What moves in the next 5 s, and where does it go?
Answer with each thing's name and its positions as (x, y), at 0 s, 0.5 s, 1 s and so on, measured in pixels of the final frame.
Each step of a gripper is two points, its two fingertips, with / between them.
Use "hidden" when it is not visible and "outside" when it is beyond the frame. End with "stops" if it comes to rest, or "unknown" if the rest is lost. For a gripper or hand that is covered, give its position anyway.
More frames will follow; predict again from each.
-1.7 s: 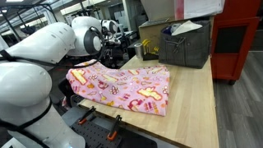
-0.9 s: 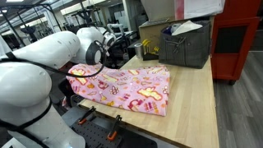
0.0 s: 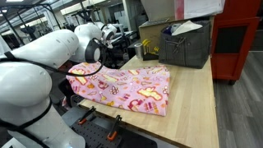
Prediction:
pink patterned blanket: (121, 87) (121, 87) (121, 87) (120, 87) (118, 86) (116, 85) (110, 83) (103, 80) (100, 79) (101, 80) (103, 80)
gripper: (95, 59)/(95, 56) (100, 65)/(100, 62) (102, 70)/(103, 67) (100, 73)/(100, 72) (98, 70)/(98, 69) (89, 64)/(89, 64) (81, 59)/(81, 59) (74, 54)/(74, 54) (69, 53)/(69, 53) (75, 53)/(75, 53) (84, 51)/(84, 51)

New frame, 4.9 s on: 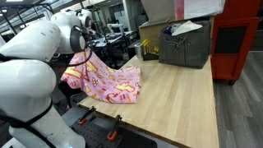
pink patterned blanket: (103, 80) (104, 81) (105, 82) (105, 82) (105, 82) (105, 82) (105, 82) (104, 82) (102, 81) (99, 80) (96, 80)
gripper: (83, 51)/(83, 51) (88, 51)/(88, 50) (94, 48)/(91, 46) (102, 51)/(101, 49) (110, 62)/(110, 61) (117, 72)/(119, 70) (118, 76)/(120, 75) (108, 77)/(109, 77) (100, 76)/(101, 76) (92, 72)/(92, 71) (82, 67)/(82, 67)

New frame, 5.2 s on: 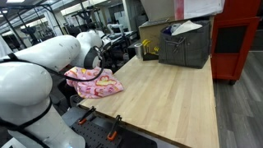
pink patterned blanket: (94, 80) (93, 80) (92, 80) (91, 80) (91, 80) (91, 80) (91, 80) (89, 80) (86, 80) stops
gripper: (79, 65)/(79, 65) (77, 65)/(76, 64) (88, 67)/(85, 65) (102, 67)/(100, 65) (113, 75)/(113, 72) (113, 76)/(115, 74) (112, 80)/(112, 80) (103, 81)/(103, 81) (88, 79)/(88, 79) (89, 76)/(88, 76) (97, 68)/(94, 69)

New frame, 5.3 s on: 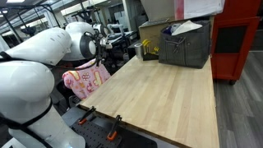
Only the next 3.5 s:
gripper: (102, 64)/(97, 67) (113, 59)/(108, 63) (117, 58)/(111, 62) (118, 58)/(113, 62) (133, 53)/(127, 55) (138, 48)/(131, 49) (139, 46)/(132, 48) (141, 47)/(134, 48)

